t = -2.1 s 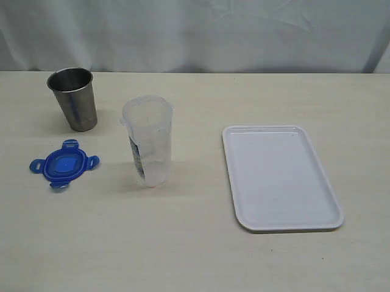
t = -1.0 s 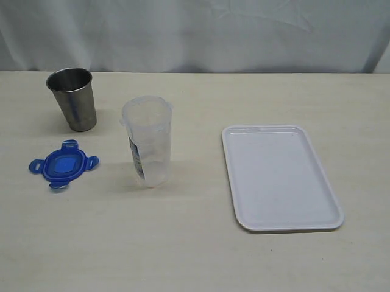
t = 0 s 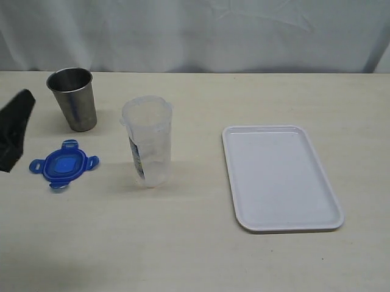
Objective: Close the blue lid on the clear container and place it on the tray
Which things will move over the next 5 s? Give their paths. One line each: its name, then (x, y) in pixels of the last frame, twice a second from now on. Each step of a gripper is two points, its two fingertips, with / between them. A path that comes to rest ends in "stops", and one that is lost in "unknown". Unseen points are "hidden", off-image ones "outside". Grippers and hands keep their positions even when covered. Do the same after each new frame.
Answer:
steel cup: (73, 99) (73, 99) (75, 96) (77, 94) (78, 94) (78, 94) (79, 94) (80, 94) (85, 95) (90, 96) (92, 95)
robot's left gripper: outside/(33, 98) (47, 95)/(93, 109) (57, 93)/(99, 106) (49, 89)/(92, 101) (55, 85)/(97, 97) (60, 81)/(101, 93) (67, 85)/(107, 97) (71, 87)/(102, 96) (75, 88)/(105, 97) (83, 88)/(112, 98) (86, 89)/(114, 98)

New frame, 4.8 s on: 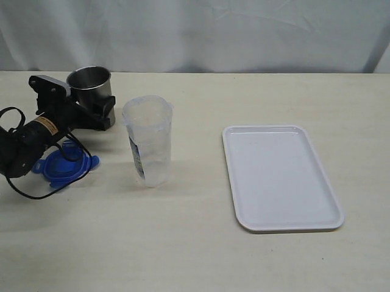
steel cup: (92, 97) (91, 93) (87, 64) (81, 62) (81, 69) (81, 82) (81, 95) (82, 94) (82, 94) (77, 87) (82, 79)
robot's left gripper: (85, 89)/(114, 98) (84, 83)/(113, 94) (81, 54)/(112, 68) (66, 40)/(101, 58) (76, 58)/(111, 79) (74, 71)/(110, 89) (75, 83)/(110, 101) (74, 81)/(109, 102) (74, 80)/(109, 103) (70, 74)/(107, 92) (76, 64)/(112, 91)

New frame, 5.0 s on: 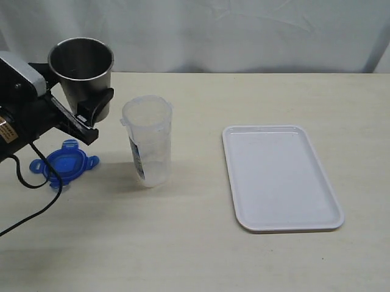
steel cup: (82, 79) (87, 79) (91, 79) (97, 81) (99, 82) (100, 82) (101, 82) (102, 82) (102, 81) (102, 78) (102, 75)
robot's left gripper: (76, 64)/(112, 91) (78, 59)/(115, 88) (81, 64)/(117, 95) (86, 66)/(120, 100) (87, 65)/(119, 101) (87, 65)/(119, 101) (88, 64)/(118, 102) (88, 63)/(118, 103) (89, 63)/(117, 103) (88, 61)/(118, 101) (89, 58)/(118, 98)

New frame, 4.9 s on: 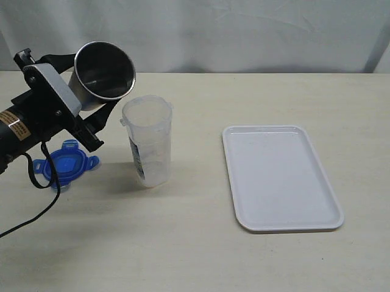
steel cup: (102, 75) (102, 76) (103, 77) (104, 76) (107, 75) (110, 74) (110, 74) (109, 75) (109, 76) (109, 76) (103, 72)
robot's left gripper: (89, 57)/(118, 97) (89, 58)/(118, 99) (90, 58)/(117, 99) (90, 58)/(117, 99) (97, 58)/(124, 99) stops

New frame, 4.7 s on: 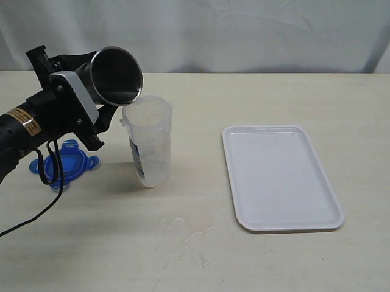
steel cup: (109, 76) (99, 69) (89, 62) (94, 52) (91, 56) (87, 73) (87, 82) (88, 83) (90, 83) (93, 84) (95, 85)
robot's left gripper: (96, 56)/(119, 98) (95, 57)/(120, 98) (80, 56)/(119, 79) (88, 36)/(124, 48) (81, 48)/(113, 57) (74, 72)/(104, 77) (78, 76)/(107, 83) (79, 76)/(108, 83) (81, 76)/(110, 83) (87, 76)/(115, 85) (84, 76)/(117, 87)

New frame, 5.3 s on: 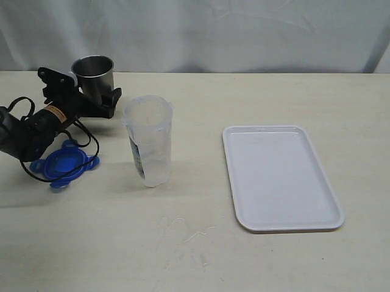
robot's left gripper: (82, 78)/(119, 90) (78, 87)/(115, 98) (64, 102)/(103, 112) outside/(46, 95) outside/(24, 154) outside/(26, 169) outside/(14, 153) (23, 165)/(38, 162) (21, 159)/(47, 155) (23, 168)/(48, 164) (30, 169)/(45, 165)

